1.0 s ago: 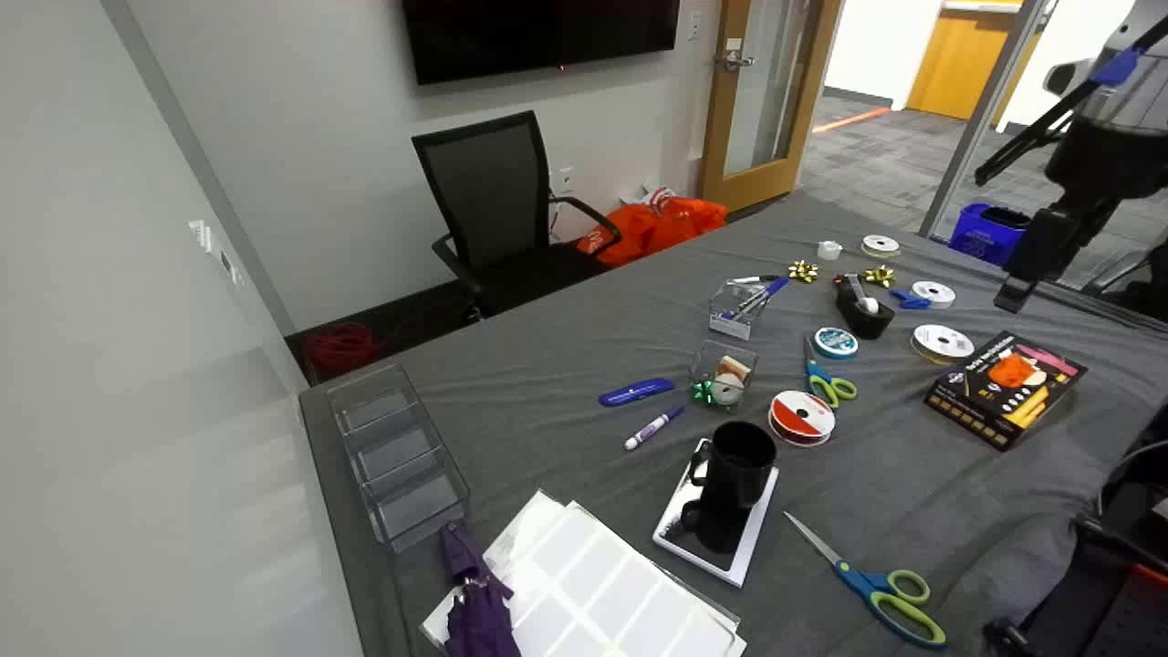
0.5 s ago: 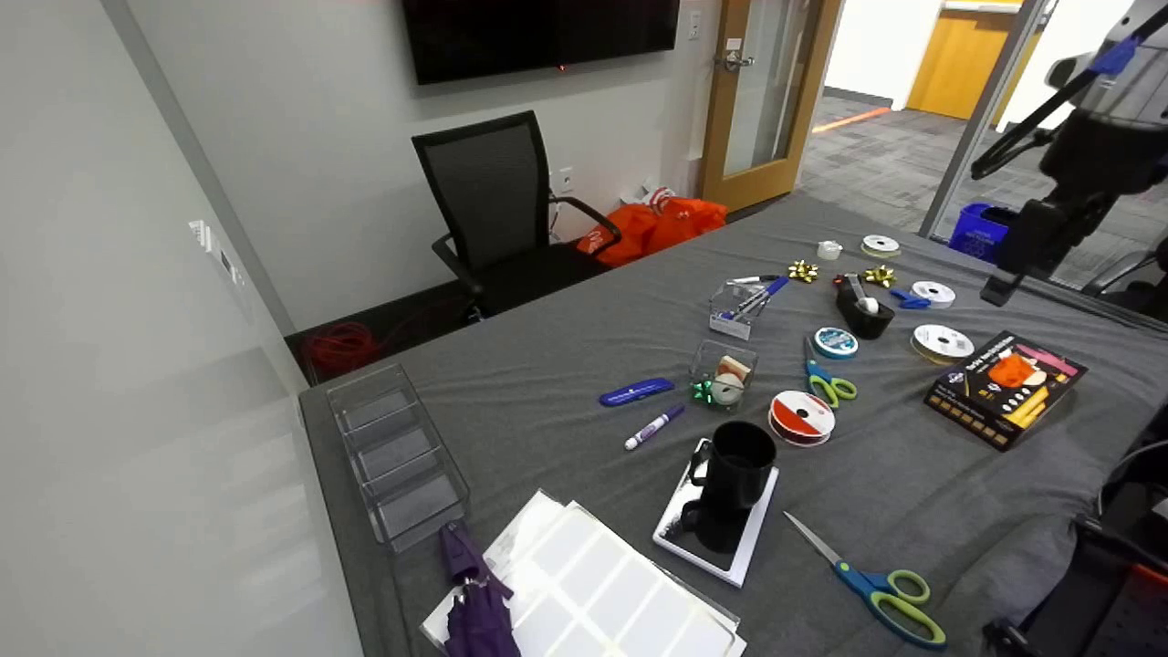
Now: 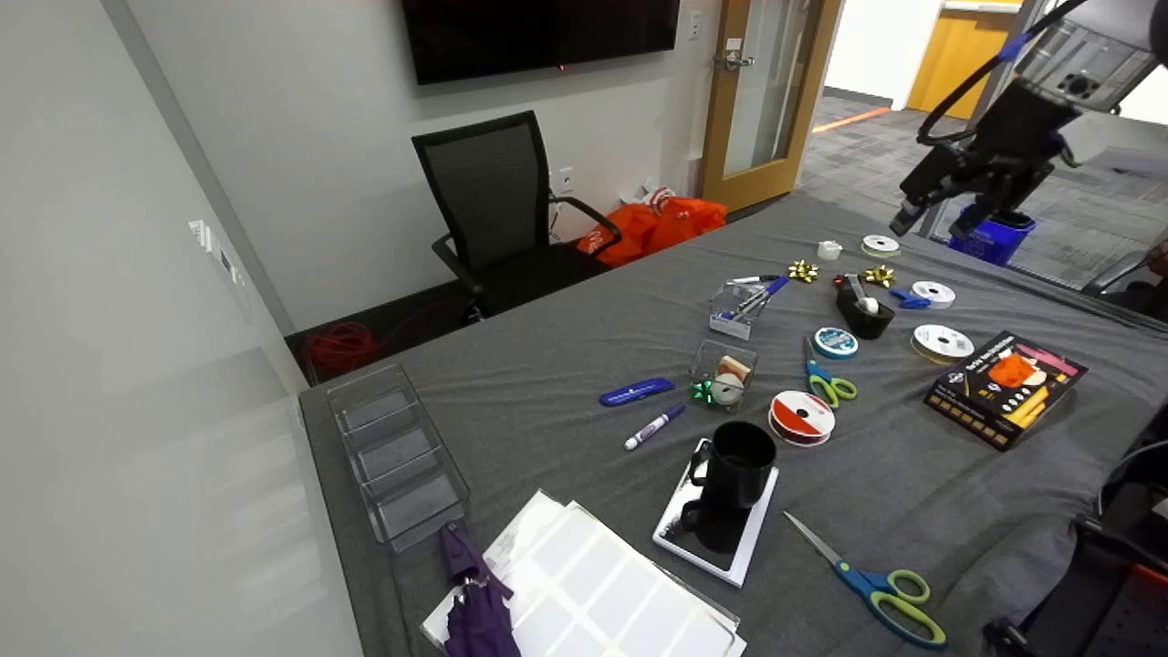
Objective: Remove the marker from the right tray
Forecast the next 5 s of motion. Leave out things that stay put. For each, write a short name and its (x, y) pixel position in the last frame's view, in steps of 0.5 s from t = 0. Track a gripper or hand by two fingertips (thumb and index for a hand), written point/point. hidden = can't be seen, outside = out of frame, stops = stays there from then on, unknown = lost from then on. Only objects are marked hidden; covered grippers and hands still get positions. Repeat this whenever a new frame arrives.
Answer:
human hand: outside (1150, 270)/(1137, 281) outside outside (1159, 217)/(1139, 224) (1150, 231)/(1128, 240) (1145, 235)/(1120, 246) (1142, 239)/(1116, 250) (1139, 244)/(1114, 255) (1144, 243)/(1120, 252) (1160, 222)/(1141, 234)
gripper: (955, 231)/(901, 229) (897, 227)/(842, 217) (866, 241)/(811, 230) (864, 242)/(809, 230) (832, 276)/(783, 261) (819, 282)/(772, 268) (807, 290)/(762, 276) (796, 291)/(754, 275) (789, 293)/(756, 280) (776, 291)/(764, 287) (770, 288)/(762, 285)

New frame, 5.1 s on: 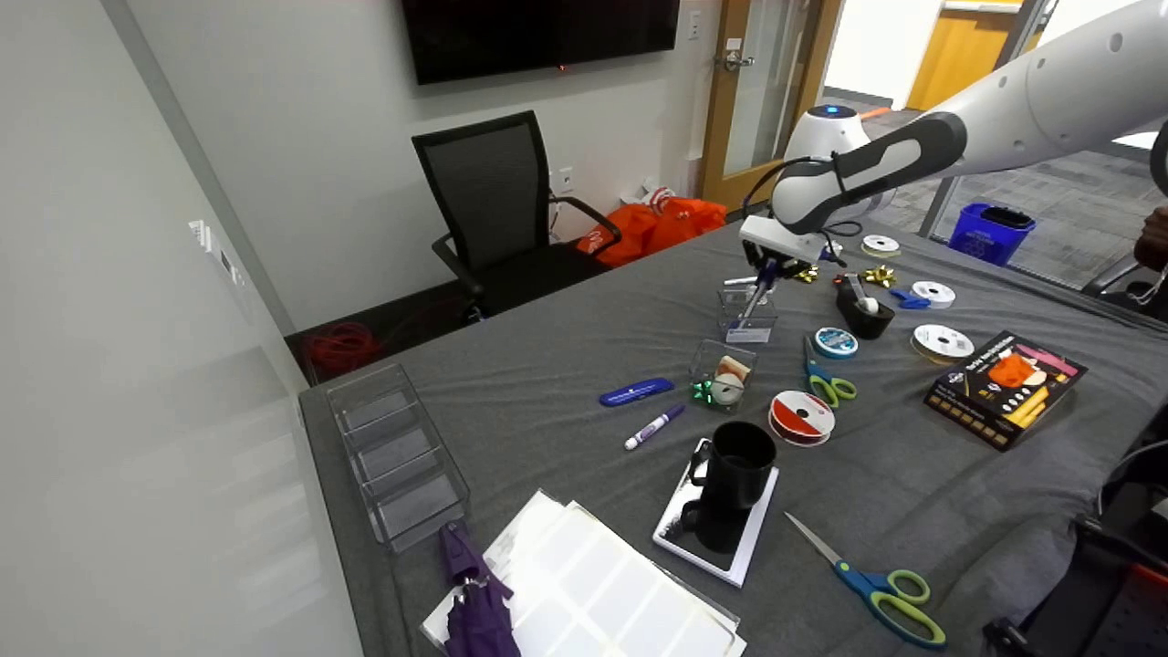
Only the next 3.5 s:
blue-capped grey marker: (756, 297) (749, 272) (765, 256) (790, 290) (806, 332) (824, 356) (844, 368) (865, 380)
gripper: (769, 286)/(761, 283) (765, 259)/(757, 255) (778, 243)/(769, 239) (800, 275)/(790, 272) (818, 319)/(808, 316) (830, 334)/(821, 331) (854, 351)/(843, 349) (880, 354)/(869, 352)

